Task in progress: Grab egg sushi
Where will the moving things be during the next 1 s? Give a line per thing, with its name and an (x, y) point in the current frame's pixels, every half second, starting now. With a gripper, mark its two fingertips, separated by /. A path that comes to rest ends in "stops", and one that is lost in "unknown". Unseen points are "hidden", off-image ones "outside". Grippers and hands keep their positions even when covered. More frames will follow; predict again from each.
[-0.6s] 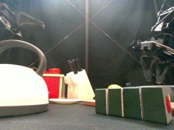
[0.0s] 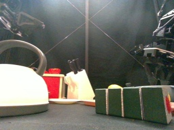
right gripper: (154, 87)/(164, 90) (155, 93)/(165, 95) (155, 94)/(164, 96)

